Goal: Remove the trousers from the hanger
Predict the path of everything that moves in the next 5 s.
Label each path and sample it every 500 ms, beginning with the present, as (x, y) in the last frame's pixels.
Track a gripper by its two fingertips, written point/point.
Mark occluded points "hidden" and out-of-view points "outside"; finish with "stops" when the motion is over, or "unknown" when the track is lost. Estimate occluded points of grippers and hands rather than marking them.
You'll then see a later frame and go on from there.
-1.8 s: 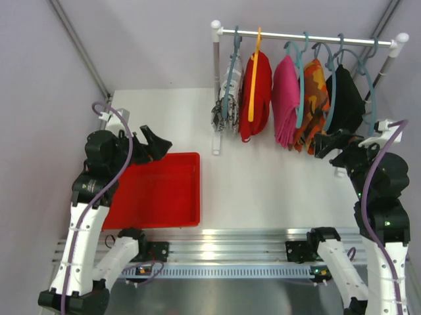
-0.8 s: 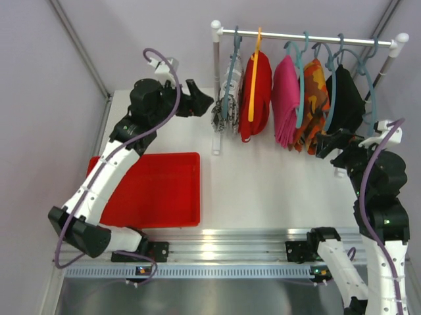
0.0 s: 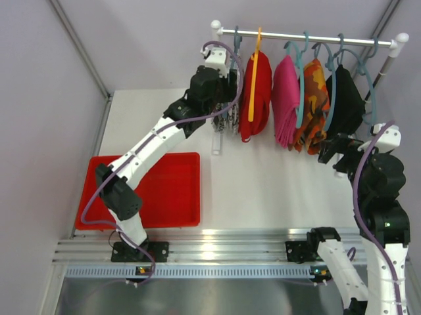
newspaper-print trousers: (228, 97) (228, 97) (228, 97) (229, 97) (227, 94) (218, 102) (197, 121) (168, 137) (161, 139) (157, 138) (155, 137)
blue-grey plastic hanger: (231, 73) (231, 73) (230, 73) (230, 73) (226, 68) (213, 72) (187, 91) (159, 108) (148, 110) (139, 110) (135, 109)
robot's left gripper: (217, 84)/(235, 86) (220, 86)/(231, 87) (226, 87)/(228, 87) (226, 85)/(228, 85) (225, 83)/(227, 83) (212, 85)/(214, 85) (181, 112)/(184, 112) (158, 129)/(160, 129) (146, 130)/(149, 130) (143, 126)/(146, 125) (141, 125)/(144, 124)
robot's right gripper: (324, 141)/(352, 147) (325, 142)/(354, 148) (325, 142)/(355, 148) (325, 142)/(355, 148) (325, 142)/(355, 148) (317, 143)/(346, 147) (299, 128)/(323, 122) (264, 119)/(284, 104) (195, 122)/(216, 103) (159, 139)/(177, 113) (152, 149)/(166, 120)

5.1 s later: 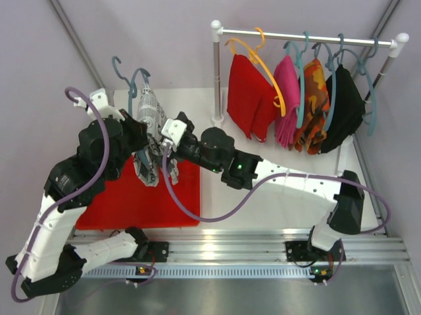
newspaper-print trousers: (154, 138) (155, 138) (154, 139) (150, 141) (147, 125) (151, 108) (166, 127) (172, 145) (172, 144) (175, 155) (171, 177)
blue-grey plastic hanger: (135, 110) (135, 110) (131, 113) (122, 122) (114, 132) (108, 144) (94, 144) (96, 140) (103, 142) (101, 143) (96, 145)
robot's left gripper: (141, 125)/(144, 124) (142, 127)/(144, 126) (141, 127)/(144, 126) (136, 136)/(138, 135) (126, 146)/(128, 144) (124, 161)/(126, 159) (103, 161)/(105, 159) (111, 158)/(114, 157) (112, 159)/(115, 158) (110, 160)/(113, 159) (106, 164)/(109, 163)
robot's right gripper: (149, 153)/(163, 125) (146, 142)/(158, 120) (147, 133)/(152, 124) (151, 124)/(151, 123) (145, 101)/(146, 101) (152, 80)/(152, 79) (165, 99)/(165, 99) (166, 123)/(167, 123) (171, 120)/(172, 120) (174, 126)/(174, 125) (155, 161)/(155, 161)

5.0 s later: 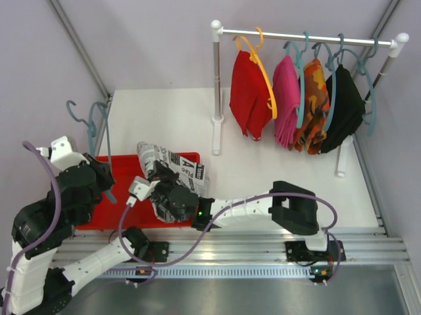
newspaper-print trousers: (171, 179) (143, 183) (136, 196) stops
blue-grey plastic hanger: (96, 146) (85, 146) (82, 140) (78, 130) (72, 123) (77, 123) (85, 121) (94, 119) (131, 117) (179, 114) (220, 102)
robot's left gripper: (105, 164)/(108, 163) (97, 164)/(100, 163) (94, 161)/(97, 160) (92, 156)/(95, 154) (97, 155)/(99, 153) (97, 154)/(99, 152) (95, 151)/(97, 150) (105, 152)/(107, 151) (129, 150)/(132, 150) (187, 145)/(190, 146) (217, 125)/(220, 125)
robot's right gripper: (153, 162)/(154, 162) (125, 175)/(125, 175) (111, 207)/(119, 183) (117, 216)/(129, 192) (114, 206)/(125, 196) (125, 201)/(131, 196) (134, 183)/(140, 181) (145, 175)/(153, 172) (160, 140)/(172, 136) (236, 130)/(252, 129) (274, 136)/(296, 136)

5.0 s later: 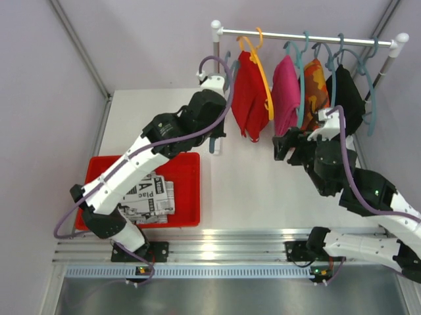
newspaper-print trousers: (136, 198) (136, 198) (136, 198) (136, 198) (136, 198) (136, 198) (136, 198) (136, 198) (136, 198) (139, 194) (142, 191)
blue-grey plastic hanger: (222, 100) (218, 78) (223, 70) stops
robot's left gripper: (218, 122)/(221, 123) (214, 97)/(217, 97) (219, 89)/(222, 90) (222, 89)/(225, 89) (220, 89)/(227, 90) (194, 89)/(216, 90) (124, 152)/(146, 136) (118, 198)/(130, 176) (124, 201)/(133, 181) (137, 186)/(147, 169) (134, 181)/(144, 165)
robot's right gripper: (276, 137)/(298, 137) (289, 145)/(312, 146) (290, 146)/(313, 149) (286, 148)/(311, 150) (282, 148)/(311, 149) (280, 146)/(309, 146) (273, 154)/(301, 154) (263, 164)/(289, 162) (262, 166)/(288, 164) (261, 166)/(287, 163) (261, 163)/(288, 161)

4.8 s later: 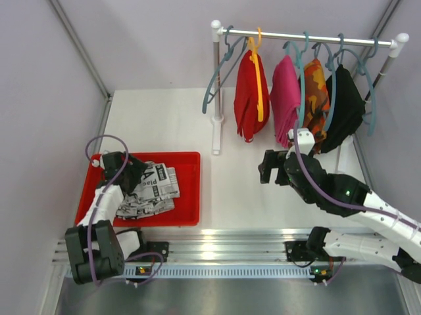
newspaper-print trousers: (143, 191) (142, 191) (140, 191) (141, 184) (144, 174) (145, 173) (143, 177) (139, 184) (135, 191) stops
blue-grey plastic hanger: (224, 68) (225, 69) (226, 70) (227, 70) (228, 71) (229, 71) (231, 71) stops
red plastic tray: (141, 189) (141, 189) (141, 189) (144, 184) (149, 176) (150, 176) (148, 179) (144, 184) (140, 189) stops
robot's left gripper: (139, 181)/(148, 166) (113, 186)/(120, 167) (114, 209)/(118, 190) (111, 201)/(116, 185) (121, 179)/(127, 166) (106, 180)/(112, 164) (95, 200)/(97, 184) (91, 214)/(90, 198) (88, 222)/(86, 207) (84, 202)/(85, 187) (99, 154)/(109, 138)
robot's right gripper: (261, 165)/(287, 163) (260, 162)/(287, 160) (261, 161)/(288, 158) (261, 162)/(288, 159) (259, 161)/(287, 158) (261, 161)/(288, 158) (262, 160)/(289, 157) (261, 161)/(288, 158) (263, 160)/(290, 158) (261, 156)/(289, 155) (271, 135)/(300, 136)

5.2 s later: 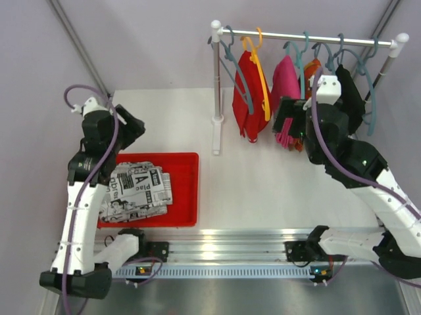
robot's left gripper: (126, 135)/(141, 123) (178, 121)/(199, 117) (236, 100)/(259, 101) (261, 85)/(283, 84) (259, 89)/(279, 87) (257, 86)/(278, 83) (258, 88)/(279, 83) (249, 91)/(270, 84) (250, 92)/(272, 88) (230, 84)/(254, 80) (197, 112)/(221, 110)
robot's right gripper: (278, 111)/(310, 112) (276, 83)/(307, 83) (287, 87)/(319, 88) (313, 108)/(345, 113) (313, 118)/(344, 123) (311, 120)/(342, 124) (311, 121)/(341, 124) (310, 121)/(341, 125) (308, 122)/(338, 124) (294, 104)/(322, 104) (275, 81)/(300, 81)

